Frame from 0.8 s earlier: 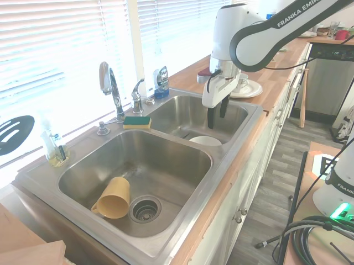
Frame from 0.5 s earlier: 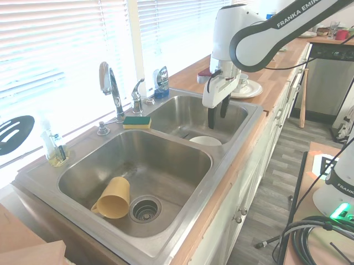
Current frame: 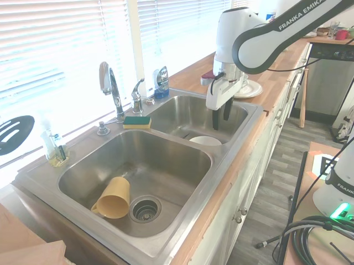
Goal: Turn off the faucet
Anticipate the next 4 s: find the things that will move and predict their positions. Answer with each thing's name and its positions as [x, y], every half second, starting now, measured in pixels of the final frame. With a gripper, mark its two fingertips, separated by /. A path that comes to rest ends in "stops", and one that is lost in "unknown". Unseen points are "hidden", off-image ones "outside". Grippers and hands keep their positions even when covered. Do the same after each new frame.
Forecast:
robot gripper: [216, 130]/[226, 120] [221, 126]/[227, 122] [185, 106]/[188, 104] [151, 87]/[153, 86] [135, 75]/[136, 74] [136, 78]/[137, 77] [140, 84]/[142, 83] [151, 92]/[153, 91] [159, 102]/[161, 100]

